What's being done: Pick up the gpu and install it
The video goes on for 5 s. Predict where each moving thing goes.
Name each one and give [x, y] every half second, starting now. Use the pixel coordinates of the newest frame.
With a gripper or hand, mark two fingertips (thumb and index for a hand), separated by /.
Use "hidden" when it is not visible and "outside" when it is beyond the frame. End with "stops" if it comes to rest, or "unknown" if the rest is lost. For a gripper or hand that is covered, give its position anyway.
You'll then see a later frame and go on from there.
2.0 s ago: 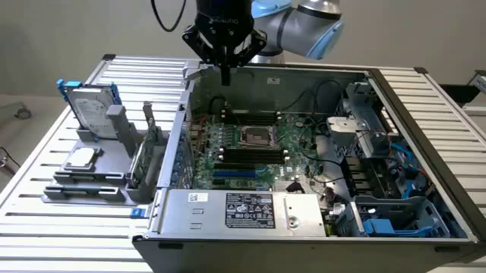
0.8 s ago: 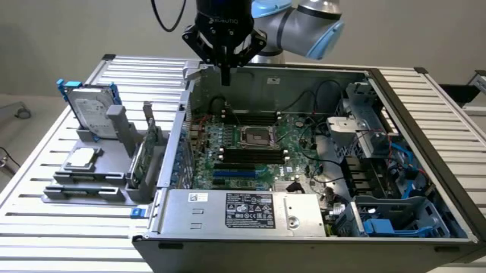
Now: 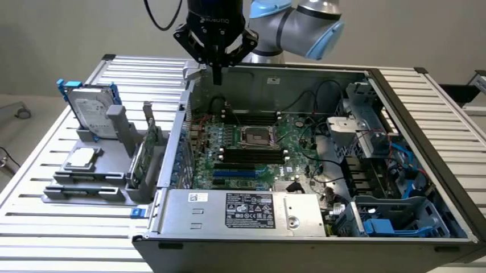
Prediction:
gripper: [217, 81]/[217, 81] [206, 81]/[205, 81] [193, 82]/[192, 82] [180, 85]/[180, 85] [168, 88]/[168, 88] [157, 91]/[156, 91] [149, 93]/[149, 93] [148, 94]/[148, 94] [145, 96]/[145, 96] [142, 98]/[141, 98] [138, 101]/[138, 101]

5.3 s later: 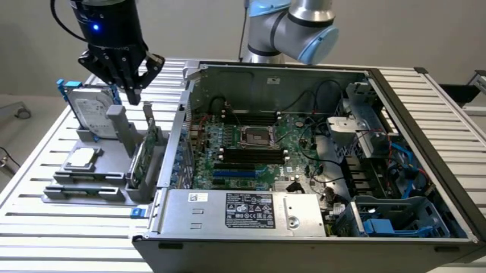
gripper: [136, 102]/[135, 102] [132, 106]/[132, 106] [129, 110]/[129, 110] [126, 114]/[125, 114] [125, 116]/[125, 116] [125, 116]/[125, 116] [125, 116]/[125, 116] [125, 116]/[125, 116] [129, 116]/[120, 116] [134, 116]/[115, 115] [135, 119]/[116, 118]

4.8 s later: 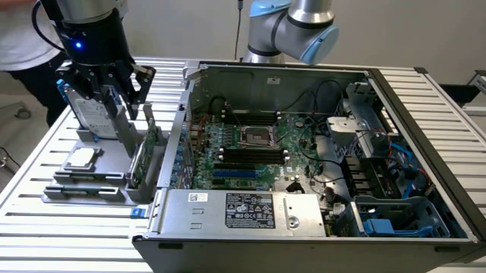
human hand: outside [166, 2]/[167, 9] [197, 3]/[198, 11] [248, 5]/[248, 13] outside [472, 32]/[484, 30] outside outside outside outside outside
gripper: [135, 117]/[116, 116] [136, 121]/[117, 120] [137, 125]/[119, 123] [138, 128]/[120, 127] [139, 131]/[121, 130] [141, 135]/[123, 134] [142, 138]/[124, 137] [144, 141]/[126, 140] [146, 143]/[129, 142] [148, 145]/[131, 145] [149, 148]/[132, 147]

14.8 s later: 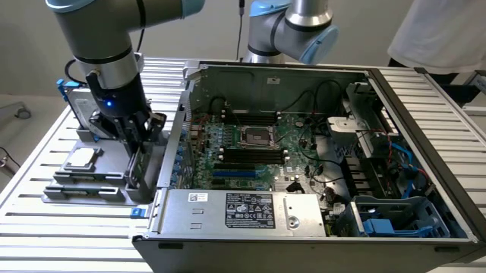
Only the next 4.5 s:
green graphics card: [141, 152] [140, 147] [139, 140] [138, 132] [137, 124] [136, 116] [139, 108] [148, 100] [156, 91] [169, 92]
gripper: [145, 151]/[137, 150] [142, 144]/[134, 144] [139, 136]/[131, 136] [137, 128]/[128, 128] [135, 119]/[126, 119] [136, 110]/[126, 109] [141, 100]/[131, 99] [149, 89]/[139, 89] [160, 80]/[149, 79] [174, 78]/[163, 77]

